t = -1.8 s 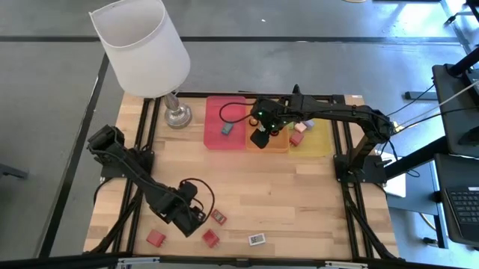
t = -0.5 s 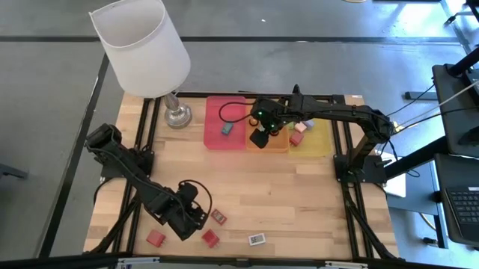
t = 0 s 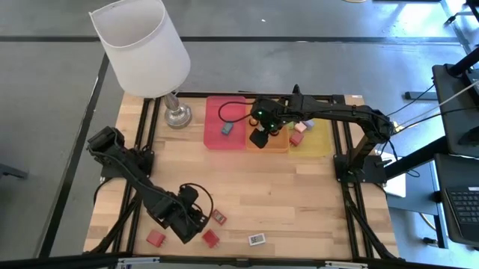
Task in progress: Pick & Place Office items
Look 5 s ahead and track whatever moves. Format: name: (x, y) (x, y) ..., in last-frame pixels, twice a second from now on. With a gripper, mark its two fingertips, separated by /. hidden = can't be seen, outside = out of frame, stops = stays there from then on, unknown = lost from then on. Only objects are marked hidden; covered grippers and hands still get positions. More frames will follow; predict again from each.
small bottle with mint cap: hidden hidden hidden hidden hidden hidden hidden (208, 146) (205, 136) (210, 142) (213, 145)
robot's left gripper: (186, 208)/(198, 216) (187, 207)/(199, 214) (185, 205)/(197, 212) (184, 206)/(196, 214) (184, 208)/(196, 216) (185, 210)/(194, 216) (192, 199)/(201, 203) (197, 150)/(204, 153) (193, 139)/(199, 145) (196, 143)/(203, 149) (199, 145)/(205, 152)
robot's right gripper: (255, 136)/(263, 126) (254, 136)/(261, 125) (254, 136)/(261, 125) (254, 136)/(261, 125) (254, 136)/(261, 125) (254, 136)/(261, 125) (253, 138)/(260, 127) (234, 149)/(237, 135) (213, 140)/(215, 122) (210, 150)/(207, 130) (210, 154)/(207, 139)

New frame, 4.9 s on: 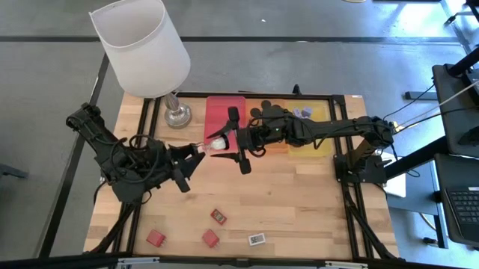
small bottle with mint cap: (212, 146) (219, 144) hidden hidden hidden hidden hidden (265, 124) stops
robot's left gripper: (198, 144)/(204, 151) (198, 142)/(206, 150) (194, 121)/(205, 127) (200, 115)/(211, 120) (208, 121)/(219, 126) (208, 121)/(219, 126) (218, 144)/(227, 154) (192, 205)/(194, 220) (172, 235)/(165, 251) (163, 230)/(155, 245) (164, 229)/(157, 242)
robot's right gripper: (211, 156)/(207, 138) (212, 153)/(210, 139) (253, 136)/(252, 126) (270, 132)/(271, 123) (277, 140)/(276, 131) (279, 142)/(278, 130) (276, 134)/(278, 117) (268, 132)/(271, 116) (266, 138)/(270, 123) (264, 146)/(267, 130) (263, 149)/(266, 133)

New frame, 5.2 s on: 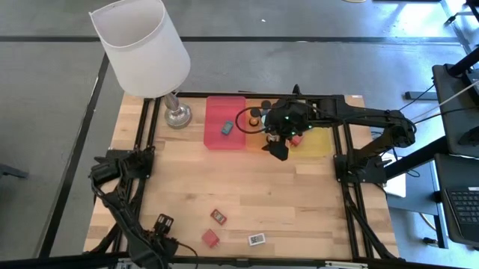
red square block: hidden hidden (198, 141) (206, 121) (226, 109) (234, 105) (240, 107) (264, 116) (288, 126) (302, 132) hidden
robot's left gripper: (162, 232)/(157, 243) (185, 208)/(185, 219) (195, 132)/(203, 138) (201, 117)/(209, 117) (227, 102)/(232, 104) (234, 98)/(237, 100) (236, 98)/(238, 100) (232, 91)/(237, 94) (233, 90)/(241, 92) stops
robot's right gripper: (263, 149)/(266, 133) (262, 149)/(264, 132) (245, 151)/(242, 130) (233, 132)/(234, 107) (232, 129)/(235, 103) (232, 119)/(238, 93) (234, 110)/(237, 98) (255, 104)/(257, 96) (296, 120)/(298, 114) (310, 141)/(314, 136) (313, 143)/(317, 139)

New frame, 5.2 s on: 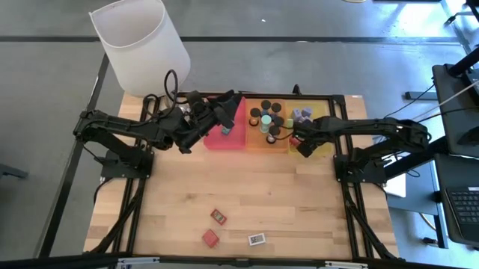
robot's left gripper: (233, 90)/(241, 92) (248, 128)/(254, 139) (224, 177)/(221, 193) (223, 202)/(215, 215) (224, 210)/(215, 220) (224, 216)/(218, 225) (219, 214)/(216, 220) (229, 196)/(228, 200) (234, 138)/(236, 140) (230, 136)/(232, 137) (230, 137)/(232, 139)
robot's right gripper: (313, 141)/(318, 136) (304, 134)/(315, 125) (300, 129)/(312, 120) (297, 134)/(309, 125) (297, 134)/(309, 125) (297, 134)/(308, 125) (297, 135)/(308, 124) (297, 134)/(307, 124) (294, 132)/(305, 121) stops

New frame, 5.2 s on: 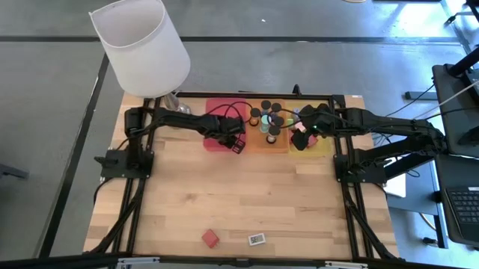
red square block: (211, 238) (211, 238) (211, 238) (211, 238) (211, 238) (211, 238) (211, 238) (211, 238) hidden hidden (223, 226)
robot's left gripper: (229, 141)/(232, 142) (229, 142)/(233, 145) (232, 133)/(238, 138) (242, 158)/(245, 165) (231, 194)/(230, 206) (216, 225)/(212, 238) (214, 233)/(205, 243) (215, 232)/(206, 241) (215, 230)/(207, 241) (214, 230)/(208, 240) (221, 223)/(217, 235)
robot's right gripper: (292, 131)/(302, 120) (292, 131)/(302, 120) (292, 131)/(302, 120) (291, 136)/(300, 124) (290, 138)/(299, 127) (291, 139)/(299, 126) (289, 138)/(299, 127) (286, 142)/(296, 131) (285, 145)/(294, 134) (285, 145)/(294, 134) (283, 149)/(292, 138)

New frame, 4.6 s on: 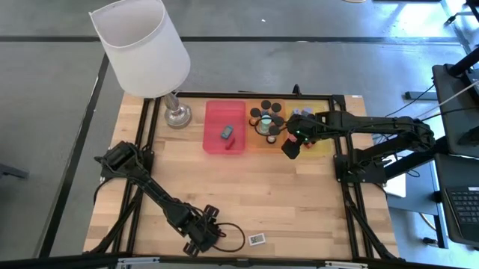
red square block: hidden (223, 226) (238, 181) (249, 161) (256, 156) (259, 153) (261, 153) (264, 153) hidden hidden hidden
robot's left gripper: (214, 230)/(209, 240) (223, 216)/(220, 227) (235, 173)/(239, 184) (241, 155)/(245, 166) (253, 149)/(257, 160) (255, 145)/(257, 156) (261, 146)/(262, 158) (261, 145)/(264, 159) stops
robot's right gripper: (285, 145)/(294, 134) (280, 151)/(288, 141) (265, 167)/(268, 155) (259, 162)/(264, 152) (257, 154)/(265, 147) (258, 154)/(264, 148) (259, 153)/(262, 150) (261, 155)/(263, 153) (285, 146)/(289, 143) (304, 141)/(308, 137) (304, 147)/(308, 143)

